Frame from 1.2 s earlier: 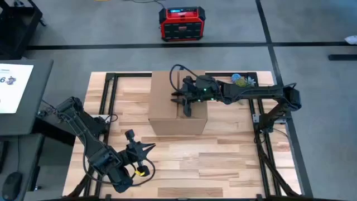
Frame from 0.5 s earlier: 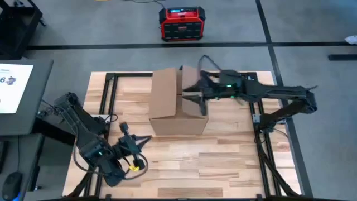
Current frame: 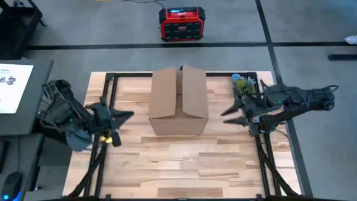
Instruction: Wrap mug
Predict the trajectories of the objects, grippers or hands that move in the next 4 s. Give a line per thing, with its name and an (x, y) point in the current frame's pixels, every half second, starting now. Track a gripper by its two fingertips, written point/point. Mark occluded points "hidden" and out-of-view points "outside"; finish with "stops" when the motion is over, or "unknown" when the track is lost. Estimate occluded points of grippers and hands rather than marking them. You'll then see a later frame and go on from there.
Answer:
left gripper: (133, 112)/(134, 113) (135, 111)/(135, 113) (136, 111)/(136, 112) (137, 110)/(137, 111) (139, 109)/(139, 111) (142, 109)/(142, 111) (142, 117)/(142, 118) (142, 119)/(142, 121) (142, 119)/(142, 121)
right gripper: (220, 115)/(223, 122) (220, 114)/(222, 120) (220, 113)/(221, 118) (220, 111)/(222, 116) (220, 111)/(221, 116) (219, 115)/(220, 119) (220, 126)/(222, 130) stops

